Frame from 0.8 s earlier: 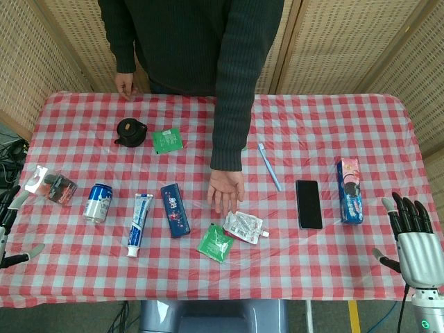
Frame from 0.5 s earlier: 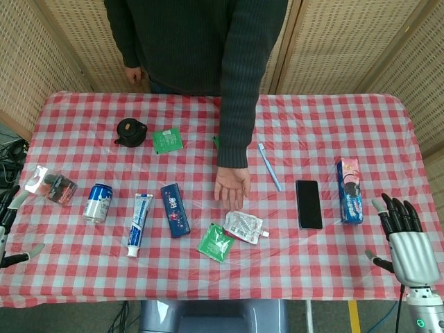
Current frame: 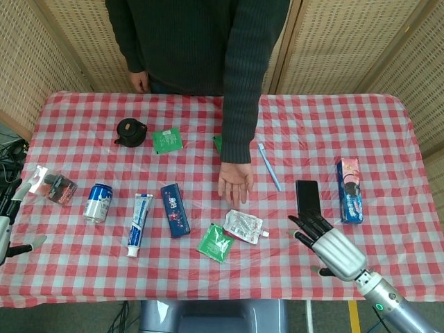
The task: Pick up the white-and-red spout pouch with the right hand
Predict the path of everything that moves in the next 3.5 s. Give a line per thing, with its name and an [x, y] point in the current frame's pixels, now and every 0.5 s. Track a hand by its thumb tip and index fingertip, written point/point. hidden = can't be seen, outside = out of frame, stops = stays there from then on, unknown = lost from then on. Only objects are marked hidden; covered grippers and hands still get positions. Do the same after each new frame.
white-and-red spout pouch: [244, 227] [244, 227] [244, 227] [241, 231] [235, 233] [233, 211] [245, 189] [253, 185]
left robot hand: [46, 237]/[37, 178] [43, 231]/[28, 178] [41, 228]/[26, 177] [41, 228]/[25, 177] stops
right robot hand: [312, 268]/[289, 232] [277, 260]/[254, 229] [256, 248]/[231, 219] [243, 242]/[225, 223] [232, 236]/[220, 225] [230, 213]/[219, 197] [237, 185]/[223, 149] [242, 178]/[221, 119]
human hand on the right: [250, 191]/[244, 203] [246, 190]/[239, 202] [241, 189]/[234, 201] [239, 189]/[232, 201] [238, 189]/[232, 200] [243, 189]/[235, 201] [252, 187]/[245, 201] [260, 186]/[253, 201]

